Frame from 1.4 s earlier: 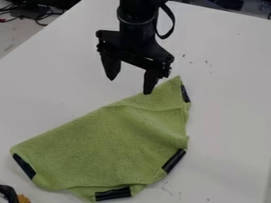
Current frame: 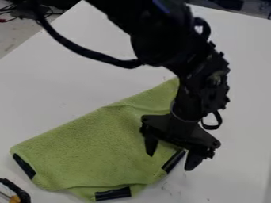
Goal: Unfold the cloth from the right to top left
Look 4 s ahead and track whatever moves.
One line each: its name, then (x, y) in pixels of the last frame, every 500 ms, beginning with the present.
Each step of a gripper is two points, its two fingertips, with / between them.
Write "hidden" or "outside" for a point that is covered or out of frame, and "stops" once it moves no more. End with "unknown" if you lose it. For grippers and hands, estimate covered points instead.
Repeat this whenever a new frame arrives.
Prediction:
green cloth: (113, 146) (113, 146) (114, 146) (114, 145) (114, 144) (110, 129) (99, 121) (93, 119) (94, 114)
black robot gripper: (151, 156)/(188, 170) (153, 169)/(179, 179) (162, 175)/(171, 178) (145, 136)/(152, 139) (127, 98)/(134, 100) (91, 73)/(97, 75) (73, 63)/(77, 65) (73, 59)/(78, 63) (68, 46)/(75, 51)

